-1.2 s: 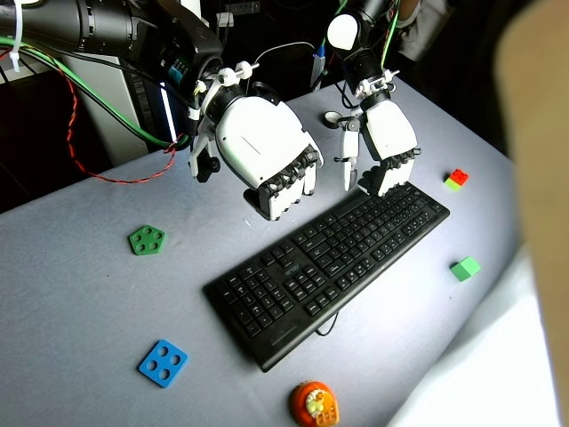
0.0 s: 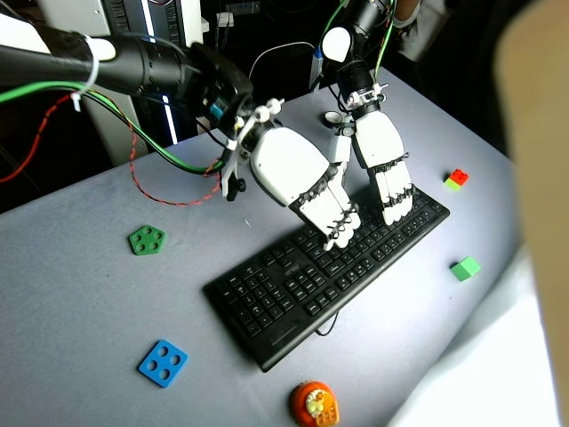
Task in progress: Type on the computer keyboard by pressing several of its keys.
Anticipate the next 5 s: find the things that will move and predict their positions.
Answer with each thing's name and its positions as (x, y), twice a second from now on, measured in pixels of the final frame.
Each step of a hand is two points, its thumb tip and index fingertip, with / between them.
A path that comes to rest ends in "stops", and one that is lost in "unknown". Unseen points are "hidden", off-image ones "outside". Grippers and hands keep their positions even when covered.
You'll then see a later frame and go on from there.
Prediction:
left white robot hand: (307, 194)/(356, 224) (311, 207)/(354, 231) (317, 211)/(356, 230) (318, 209)/(358, 230) (318, 208)/(362, 232) (314, 212)/(360, 241) (303, 219)/(350, 254) (291, 221)/(339, 263) (284, 222)/(334, 269) (283, 221)/(334, 267) (280, 219)/(331, 266)
right white robot hand: (336, 190)/(389, 223) (338, 192)/(384, 223) (343, 194)/(376, 219) (342, 193)/(377, 220) (343, 192)/(381, 221) (348, 194)/(390, 221) (354, 198)/(401, 221) (355, 200)/(412, 222) (349, 201)/(421, 224) stops

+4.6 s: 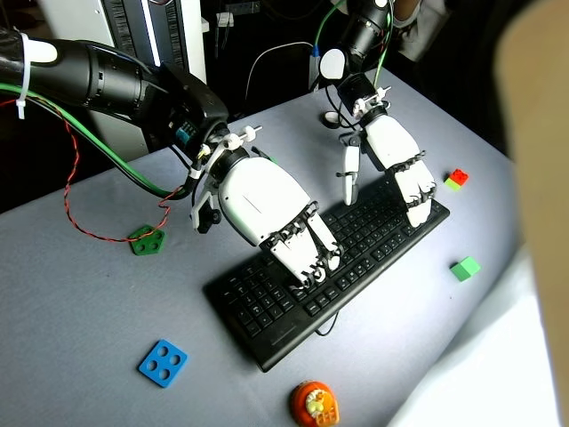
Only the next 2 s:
left white robot hand: (283, 221)/(333, 267) (279, 219)/(330, 265) (275, 217)/(327, 264) stops
right white robot hand: (349, 204)/(414, 225) (354, 203)/(418, 225) (358, 202)/(420, 224) (360, 199)/(423, 222) (363, 196)/(426, 219)

